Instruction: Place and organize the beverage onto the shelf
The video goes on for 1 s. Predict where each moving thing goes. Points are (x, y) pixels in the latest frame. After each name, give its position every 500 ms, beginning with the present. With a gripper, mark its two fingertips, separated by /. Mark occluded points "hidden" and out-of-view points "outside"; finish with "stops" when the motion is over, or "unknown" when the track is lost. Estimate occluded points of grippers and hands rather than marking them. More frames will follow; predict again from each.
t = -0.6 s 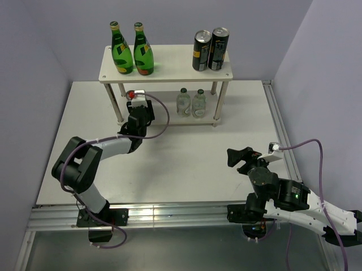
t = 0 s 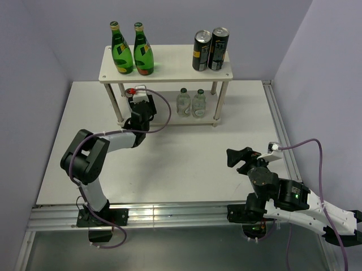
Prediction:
robot's left gripper: (140, 102)/(151, 101) (138, 102)/(156, 99) (134, 120)/(153, 116)

